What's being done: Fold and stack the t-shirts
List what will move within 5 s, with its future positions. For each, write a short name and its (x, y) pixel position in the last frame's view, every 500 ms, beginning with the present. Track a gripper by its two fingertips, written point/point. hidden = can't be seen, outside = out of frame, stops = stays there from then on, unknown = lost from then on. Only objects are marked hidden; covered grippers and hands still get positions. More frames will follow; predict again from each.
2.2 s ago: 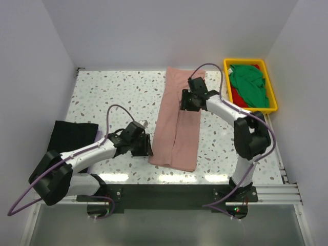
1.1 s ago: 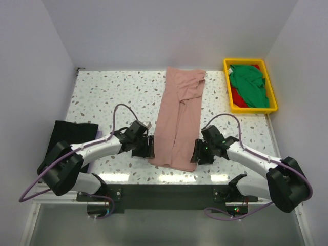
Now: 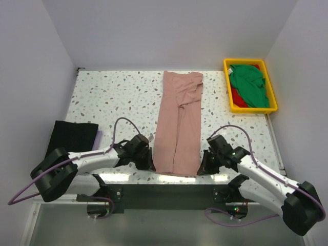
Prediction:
pink t-shirt: (179, 125) (180, 120) (180, 112) (180, 108) (180, 106) stops
robot's left gripper: (155, 169)/(155, 169) (163, 152)/(163, 152) (165, 129)/(165, 129) (165, 114)/(165, 114) (166, 106)/(166, 106) (158, 102)/(165, 99) (161, 104)/(162, 103) (168, 109)/(168, 109) (166, 100)/(168, 99) (161, 95)/(165, 93) (158, 97)/(162, 96)
robot's right gripper: (198, 174)/(198, 174) (197, 162)/(197, 162) (191, 127)/(191, 127) (196, 116)/(196, 116) (197, 109)/(197, 109) (197, 99)/(202, 102) (189, 99)/(193, 100) (182, 108)/(184, 108) (183, 99)/(186, 99) (190, 93)/(196, 94) (196, 97)/(202, 98)

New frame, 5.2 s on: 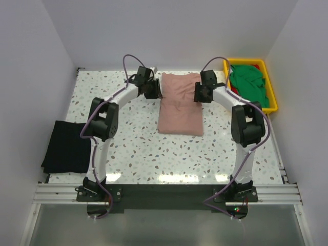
pink t-shirt: (181, 105) (181, 105) (181, 104) (181, 104) (181, 104) (181, 104) (181, 104) (179, 111) (176, 120) (176, 129) (176, 129)
robot's left gripper: (158, 97)/(163, 97) (162, 100)/(164, 100) (162, 98)/(162, 98) (157, 97)/(163, 96) (149, 115)/(157, 113) (154, 130)/(162, 128) (159, 129)/(162, 128) (159, 132)/(159, 132) (152, 149)/(152, 149) (147, 148)/(152, 146) (160, 101)/(160, 100)
robot's right gripper: (196, 100)/(202, 101) (199, 102)/(201, 102) (203, 101)/(204, 101) (199, 100)/(207, 102) (198, 121)/(206, 123) (195, 131)/(203, 134) (196, 131)/(201, 133) (198, 133)/(198, 133) (198, 151)/(198, 151) (196, 152)/(203, 155) (192, 104)/(197, 106)

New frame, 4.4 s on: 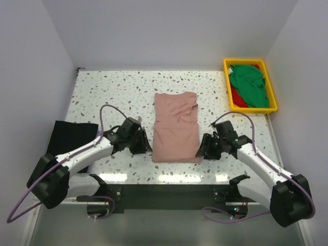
robot's left gripper: (146, 151)/(152, 150) (160, 101)/(160, 101) (160, 100)/(160, 100) (161, 99)/(161, 99) (158, 97)/(164, 95) (165, 113)/(165, 113) (165, 123)/(165, 123) (161, 123)/(161, 123) (160, 123)/(160, 123) (156, 120)/(156, 120) (156, 121)/(156, 121)
robot's right gripper: (196, 155)/(203, 157) (193, 105)/(197, 106) (186, 100)/(189, 101) (194, 103)/(195, 103) (194, 100)/(197, 101) (177, 118)/(179, 118) (178, 125)/(179, 125) (189, 124)/(189, 124) (194, 122)/(195, 122) (196, 127)/(197, 127) (198, 122)/(200, 123)

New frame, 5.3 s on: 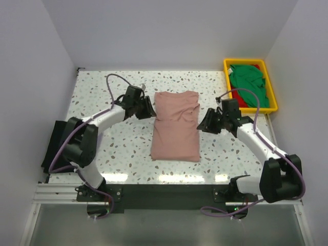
pink t-shirt: (176, 127) (176, 127) (176, 127) (176, 128) (176, 130) (176, 133) (177, 129) (176, 121) (178, 112) (180, 110) (180, 110)
robot's left gripper: (151, 116)/(156, 115) (141, 145)/(148, 143) (147, 158)/(153, 156) (152, 159)/(156, 157) (154, 158)/(154, 158) (151, 162)/(151, 162) (152, 146)/(152, 146) (155, 113)/(155, 113) (163, 91)/(163, 91) (158, 90)/(164, 86) (163, 95)/(163, 95)
robot's right gripper: (198, 128)/(202, 129) (198, 155)/(203, 157) (197, 159)/(201, 162) (194, 158)/(198, 161) (196, 158)/(196, 158) (199, 163)/(199, 163) (202, 153)/(202, 153) (195, 124)/(195, 124) (198, 103)/(198, 103) (199, 97)/(204, 103) (187, 99)/(194, 102)

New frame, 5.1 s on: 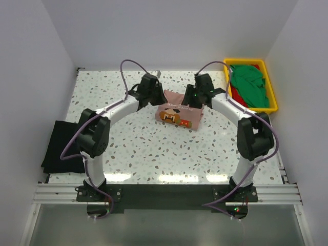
pink t-shirt: (180, 110) (179, 110) (179, 121) (179, 125) (178, 121) (178, 120) (179, 120) (180, 120) (166, 118) (136, 113) (106, 108)
robot's left gripper: (166, 100)/(166, 100) (167, 114)/(167, 114) (157, 132)/(158, 132) (166, 114)/(166, 114) (158, 108)/(158, 108) (149, 105)/(159, 101) (152, 116)/(162, 112) (154, 119)/(165, 116) (166, 121)/(166, 121) (136, 107)/(136, 107) (89, 102)/(89, 102)
robot's right gripper: (183, 103)/(190, 105) (182, 114)/(189, 115) (182, 128)/(190, 129) (187, 111)/(192, 112) (193, 106)/(198, 108) (196, 105)/(202, 107) (198, 126)/(199, 127) (200, 126)/(200, 126) (199, 125)/(201, 126) (194, 117)/(199, 118) (194, 118)/(198, 119)

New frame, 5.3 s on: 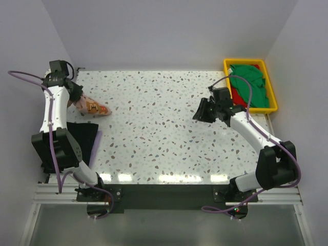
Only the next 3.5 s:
pink t-shirt: (89, 106) (84, 106) (79, 106) (77, 117) (73, 138) (72, 143) stops
robot's left gripper: (80, 96)/(80, 96) (74, 93)/(74, 93) (65, 93)/(66, 93) (63, 103)/(63, 103) (59, 140)/(69, 122) (69, 128)/(80, 111) (134, 124)/(150, 118) (148, 126)/(164, 124)
robot's right gripper: (193, 118)/(198, 119) (193, 118)/(197, 119) (193, 118)/(198, 119) (192, 120)/(196, 121) (187, 131)/(191, 132) (189, 131)/(193, 131) (192, 124)/(197, 125) (194, 119)/(200, 120)

